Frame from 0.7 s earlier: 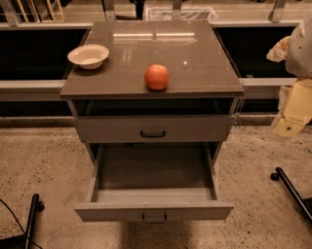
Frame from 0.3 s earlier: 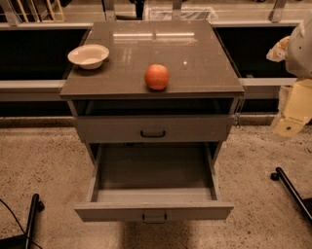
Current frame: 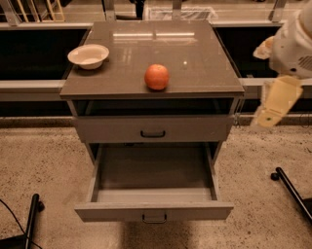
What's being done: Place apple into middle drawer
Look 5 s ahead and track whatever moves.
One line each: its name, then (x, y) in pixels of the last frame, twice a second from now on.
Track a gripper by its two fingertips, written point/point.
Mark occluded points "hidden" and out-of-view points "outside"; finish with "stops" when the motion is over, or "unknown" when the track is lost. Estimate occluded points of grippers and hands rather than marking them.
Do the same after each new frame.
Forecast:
robot gripper with yellow fingers: (257, 128)/(254, 54) (213, 104)/(216, 49) (195, 98)/(201, 51) (190, 101)/(196, 56) (174, 101)/(181, 61) (159, 100)/(166, 63) (157, 101)/(164, 64) (149, 97)/(155, 67) (147, 94)/(152, 68) (147, 95)/(151, 69) (148, 98)/(150, 70)

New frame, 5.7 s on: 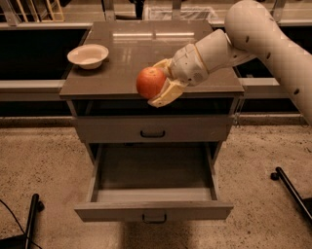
red apple: (152, 83) (153, 98) (159, 130) (160, 137) (162, 143) (168, 164) (169, 173) (170, 174) (169, 177) (166, 180) (158, 183)
robot gripper with yellow fingers: (150, 103)/(149, 71) (152, 117)/(150, 86) (157, 148)/(155, 119) (158, 153)/(155, 126) (160, 158)/(158, 132) (165, 177)/(164, 154) (166, 186)/(165, 163) (167, 186)/(167, 165) (166, 188)/(167, 168) (166, 190)/(167, 169) (167, 194)/(169, 166)

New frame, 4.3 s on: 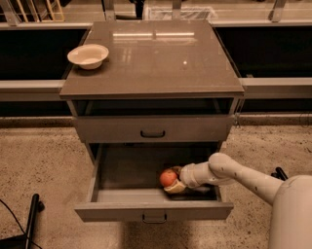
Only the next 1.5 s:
red apple: (169, 178) (161, 182) (153, 186) (148, 188)
robot gripper with yellow fingers: (165, 189)/(167, 170) (166, 193)/(168, 167) (167, 196)/(170, 163) (168, 199)/(171, 161)

